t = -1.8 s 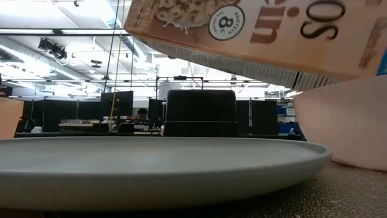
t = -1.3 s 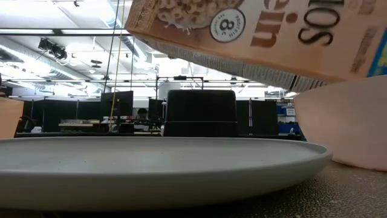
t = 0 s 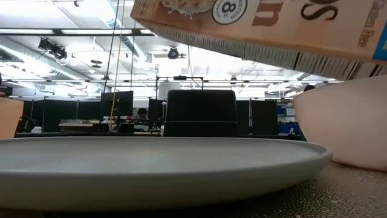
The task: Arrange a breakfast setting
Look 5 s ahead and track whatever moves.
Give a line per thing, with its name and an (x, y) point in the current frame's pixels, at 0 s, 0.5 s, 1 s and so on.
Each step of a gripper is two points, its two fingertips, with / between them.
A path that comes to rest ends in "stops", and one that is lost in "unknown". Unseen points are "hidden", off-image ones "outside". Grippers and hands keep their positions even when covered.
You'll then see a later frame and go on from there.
Cheerios Protein cereal box: (281, 30) (286, 29) (289, 29) (285, 33) (285, 32) (285, 32) (284, 32) (282, 34) (282, 34) (280, 34) (278, 33)

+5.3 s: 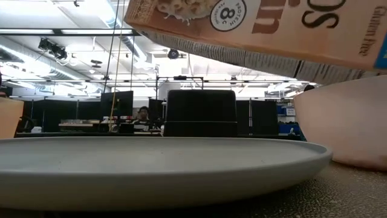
Cheerios Protein cereal box: (277, 31) (277, 32) (278, 32) (278, 33) (270, 34) (260, 35) (250, 35) (241, 41) (248, 39) (243, 45) (240, 44)
robot's left gripper: outside outside outside outside outside outside (145, 17)/(135, 4) (122, 30)/(105, 12) outside outside outside

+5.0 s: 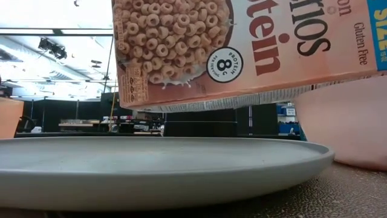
Cheerios Protein cereal box: (240, 44) (241, 44) (241, 44) (241, 44) (243, 44) (236, 45) (231, 34) (231, 25) (171, 15) (141, 31) (129, 50)
robot's left gripper: outside outside outside outside outside outside outside outside outside (120, 1)/(120, 1) (112, 33)/(112, 33)

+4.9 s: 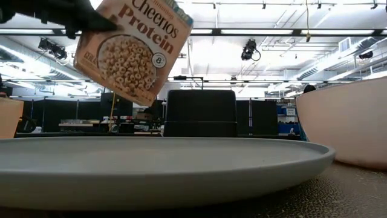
Cheerios Protein cereal box: (132, 47) (117, 61) (104, 73) (91, 85) (81, 85) (80, 87) (79, 88) stops
robot's left gripper: (115, 27)/(115, 27) (103, 53)/(104, 53) (96, 65)/(96, 65) (83, 78)/(84, 78) (76, 77)/(77, 77) (74, 85)/(76, 85) (72, 86)/(82, 86) (72, 73)/(87, 74) (66, 26)/(81, 25) outside outside

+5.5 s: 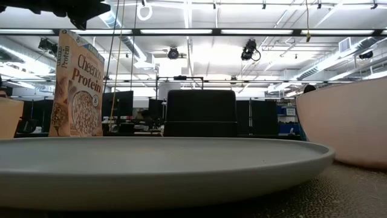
bagel half: hidden hidden hidden hidden hidden hidden hidden hidden hidden (204, 78) (196, 50)
robot's left gripper: (110, 10)/(105, 1) (111, 30)/(105, 22) (114, 49)/(111, 42) (114, 49)/(111, 42) (113, 64)/(111, 59) (112, 69)/(111, 64) (111, 72)/(110, 68) (111, 72)/(110, 68) (111, 72)/(110, 68) (112, 65)/(111, 61) (113, 63)/(112, 58)
robot's right gripper: outside outside (230, 10)/(232, 17) (210, 37)/(213, 43) (194, 65)/(197, 66) (197, 83)/(199, 84) (195, 82)/(197, 83) (199, 89)/(201, 90) (201, 89)/(202, 89) (204, 68)/(205, 68) (198, 25)/(198, 26)

